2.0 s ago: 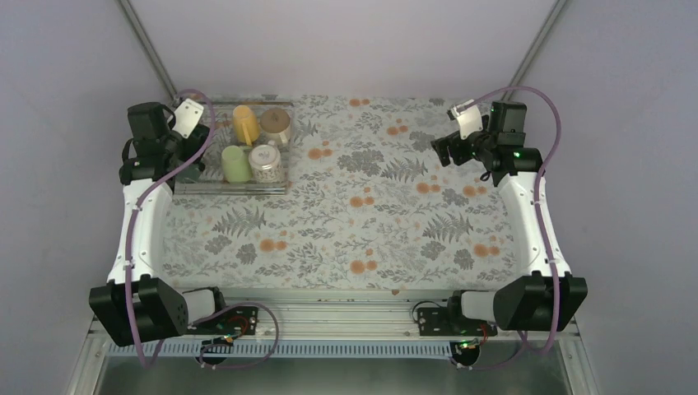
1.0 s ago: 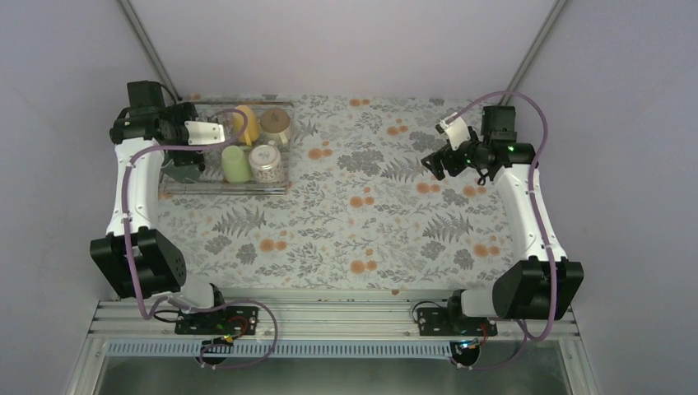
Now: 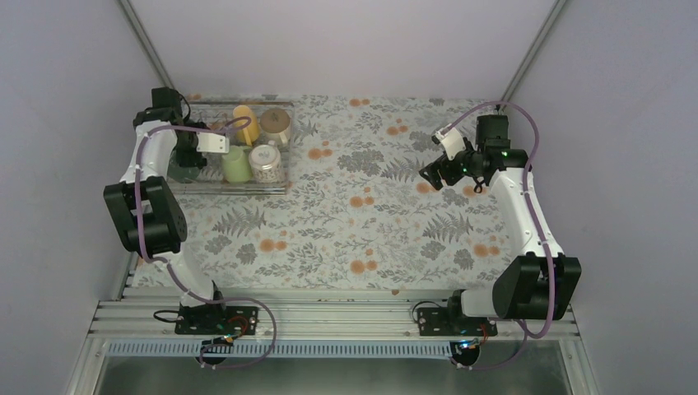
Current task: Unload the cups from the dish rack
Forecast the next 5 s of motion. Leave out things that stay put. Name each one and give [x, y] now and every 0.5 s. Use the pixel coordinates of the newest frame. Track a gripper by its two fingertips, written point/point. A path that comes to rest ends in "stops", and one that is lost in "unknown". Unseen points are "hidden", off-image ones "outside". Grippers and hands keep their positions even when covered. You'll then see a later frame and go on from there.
dark gray mug: [184, 167] [182, 167] [181, 167] [181, 167] [181, 167] hidden hidden [333, 127] [347, 140] [354, 149] [380, 150]
robot's left gripper: [205, 140]/[205, 163] [200, 138]/[198, 166] [192, 144]/[191, 167] [194, 157]/[192, 167] [195, 163]/[194, 167] [187, 121]/[187, 126] [294, 127]/[295, 132] [326, 122]/[326, 127] [341, 133]/[341, 138] [347, 138]/[347, 143] [331, 119]/[332, 160]
robot's right gripper: [420, 173]/[445, 153] [419, 174]/[443, 155] [417, 175]/[440, 156] [416, 176]/[439, 157] [415, 176]/[438, 156] [412, 171]/[435, 149] [396, 154]/[411, 126] [366, 165]/[373, 137] [352, 168]/[359, 141] [347, 161]/[348, 157] [377, 159]/[379, 156]

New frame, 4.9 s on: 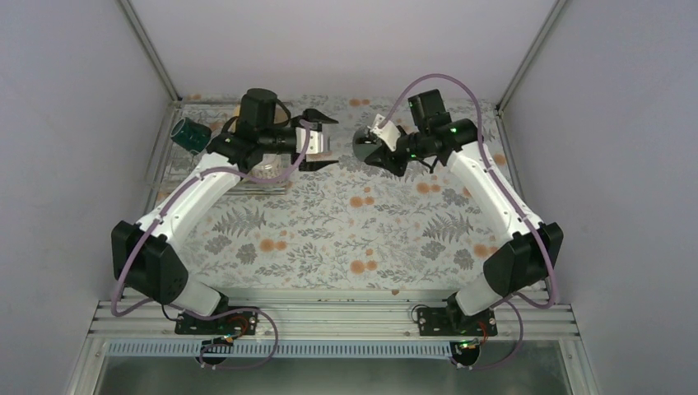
dark gray mug: [369, 145] [451, 182] [479, 208] [490, 220] [495, 216] stops
dark teal mug: [191, 135] hidden [191, 135] [191, 135] [191, 135] [191, 135] [191, 135] [191, 135] [191, 135] [196, 131] [231, 100]
robot's left gripper: [337, 123]/[337, 160] [268, 90]/[281, 129] [199, 104]/[222, 133] [167, 99]/[194, 126] [153, 99]/[178, 128] [175, 97]/[184, 130] [196, 107]/[196, 132] [210, 115]/[208, 136] [211, 131]/[210, 137] [210, 133]/[210, 137] [216, 84]/[216, 89]
robot's right gripper: [368, 160]/[369, 157] [453, 186]/[455, 184] [479, 222]/[481, 220] [486, 230]/[492, 226] [492, 208]/[505, 198] [456, 173]/[468, 160] [440, 169]/[451, 156] [435, 169]/[446, 156] [434, 171]/[445, 159] [432, 172]/[443, 159] [412, 161]/[423, 143]

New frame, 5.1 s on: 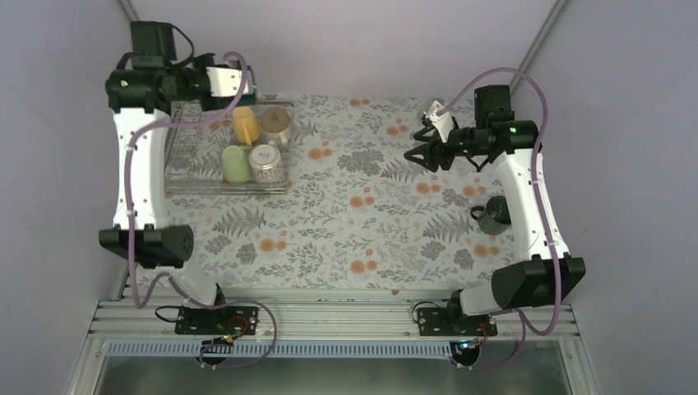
dark teal mug: [240, 92] [320, 129] [349, 131] [360, 138] [393, 136] [442, 146] [483, 162] stops
robot's left gripper: [246, 79]/[247, 85] [324, 114]/[325, 120] [353, 120]/[352, 126] [362, 121]/[362, 127] [328, 81]/[336, 124] [258, 80]/[274, 117] [205, 95]/[226, 126] [205, 99]/[226, 130] [208, 101]/[229, 130] [225, 89]/[249, 113] [236, 120]/[255, 132]
robot's right gripper: [405, 156]/[415, 138] [383, 152]/[390, 129] [361, 161]/[365, 139] [356, 153]/[357, 149] [391, 147]/[393, 145] [464, 155]/[466, 154] [474, 168]/[476, 167] [473, 173]/[475, 172] [472, 166]/[485, 159] [465, 127]/[484, 117] [458, 133]/[477, 124]

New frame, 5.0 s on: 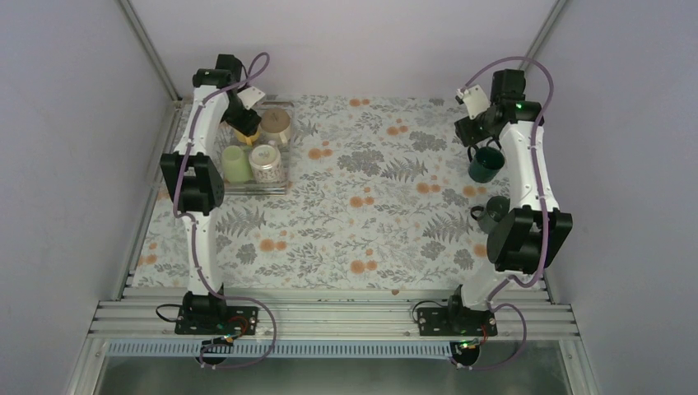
yellow mug: [245, 124] [245, 124] [247, 125] [248, 121] [254, 107] [302, 91] [350, 75] [372, 79] [374, 81] stops
robot's left gripper: [237, 122]/[255, 133] [243, 134]/[256, 141] [240, 129]/[253, 135] [244, 136]/[246, 137] [237, 110]/[240, 111] [280, 52]/[282, 55] [347, 93]/[348, 96] [363, 103]/[363, 106] stops
robot's right gripper: [458, 133]/[477, 124] [455, 136]/[473, 128] [449, 137]/[467, 128] [445, 137]/[462, 128] [434, 135]/[450, 125] [402, 112]/[409, 99] [393, 114]/[394, 94] [394, 109]/[395, 91] [394, 111]/[397, 93] [392, 115]/[398, 97] [392, 117]/[401, 97]

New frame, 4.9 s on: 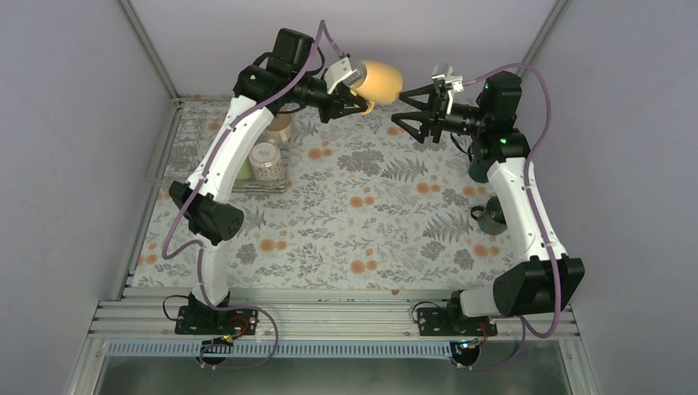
yellow mug: [377, 84] [381, 88] [384, 91] [391, 89] [404, 81] [430, 138] [442, 158] stops
robot's left gripper: [366, 105]/[367, 108] [366, 108]/[366, 112] [371, 113]/[372, 116] [375, 115]/[375, 121] [343, 90]/[351, 126] [218, 62]/[250, 87] [184, 72]/[223, 87] [191, 74]/[228, 88] [207, 85]/[239, 98] [214, 112]/[236, 135] [229, 128]/[246, 148]
robot's right gripper: [392, 117]/[400, 97] [392, 115]/[402, 96] [390, 111]/[392, 99] [391, 112]/[391, 108] [405, 87]/[406, 86] [427, 147]/[429, 146] [434, 163]/[435, 162] [434, 160]/[446, 150] [413, 128]/[433, 110] [399, 153]/[417, 134] [400, 145]/[424, 120]

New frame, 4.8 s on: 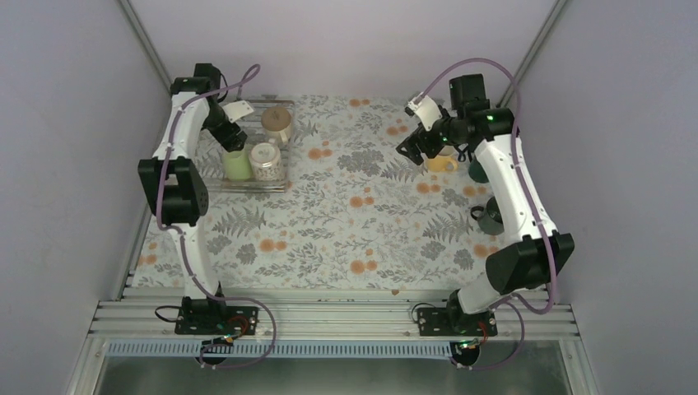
light green cup: [238, 163] [240, 160] [241, 157] [241, 154] [240, 153] [240, 153] [240, 154] [240, 154] [238, 143] [235, 124] [275, 94]
robot's left gripper: [225, 129]/[242, 148] [239, 126]/[254, 147] [239, 130]/[252, 149] [216, 122]/[230, 141] [241, 119]/[253, 142] [247, 125]/[256, 145] [249, 137]/[253, 152] [252, 139]/[255, 150] [253, 144]/[254, 149] [246, 121]/[247, 125] [275, 79]/[278, 83]
robot's right gripper: [397, 150]/[420, 126] [401, 147]/[425, 122] [401, 152]/[425, 127] [402, 152]/[426, 127] [403, 154]/[426, 128] [403, 154]/[426, 128] [403, 155]/[426, 129] [403, 158]/[425, 133] [402, 159]/[424, 134] [399, 156]/[421, 131] [381, 134]/[397, 105]

